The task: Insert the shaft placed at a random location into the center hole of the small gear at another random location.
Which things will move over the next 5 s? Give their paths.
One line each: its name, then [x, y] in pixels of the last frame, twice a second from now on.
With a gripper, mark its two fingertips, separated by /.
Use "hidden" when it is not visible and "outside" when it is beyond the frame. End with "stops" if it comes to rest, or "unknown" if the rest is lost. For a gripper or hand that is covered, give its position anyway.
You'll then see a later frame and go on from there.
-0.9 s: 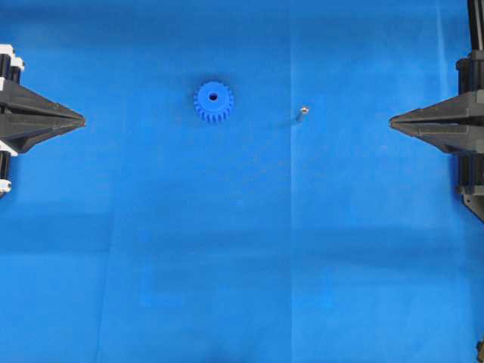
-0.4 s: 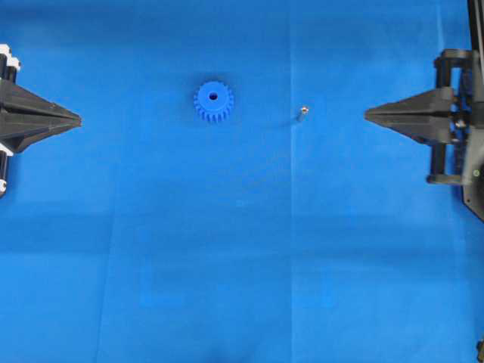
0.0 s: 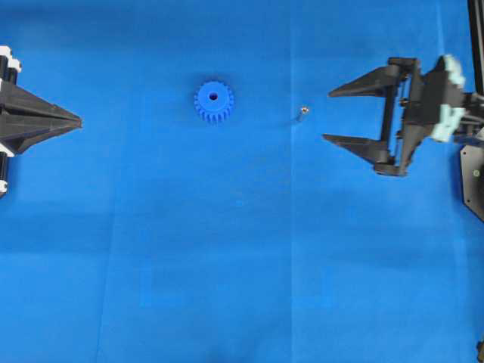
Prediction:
small metal shaft: [303, 113] [303, 113] [302, 108] [301, 103] [287, 96] [255, 86] [209, 80] [208, 83] [204, 83] [206, 76] [209, 82]
robot's right gripper: [324, 140]/[332, 91] [299, 129]/[312, 92] [300, 115]/[304, 104] [300, 110]/[301, 107] [297, 100]/[298, 96] [248, 86]/[249, 82] [202, 78]/[203, 74] [202, 83]/[204, 79] [203, 86]/[205, 82] [200, 74]/[201, 70] [205, 80]/[206, 76]

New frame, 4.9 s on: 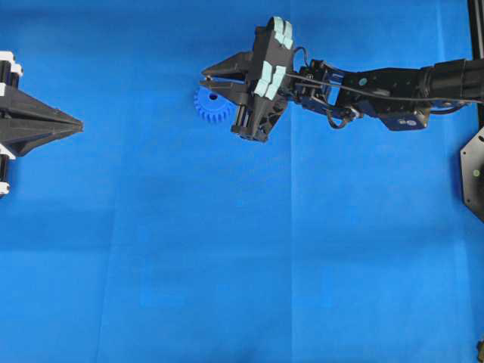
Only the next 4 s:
small metal shaft: [208, 81] [216, 85] [217, 85] [215, 80] [211, 81] [210, 90] [212, 94] [211, 97] [210, 101]
robot's right gripper: [203, 80]/[205, 76] [214, 87]/[215, 83] [216, 88]/[218, 84] [209, 70]/[211, 65] [205, 83]/[207, 79] [206, 90]/[208, 86] [209, 94]/[210, 91] [210, 98]/[212, 94] [202, 118]/[220, 79]

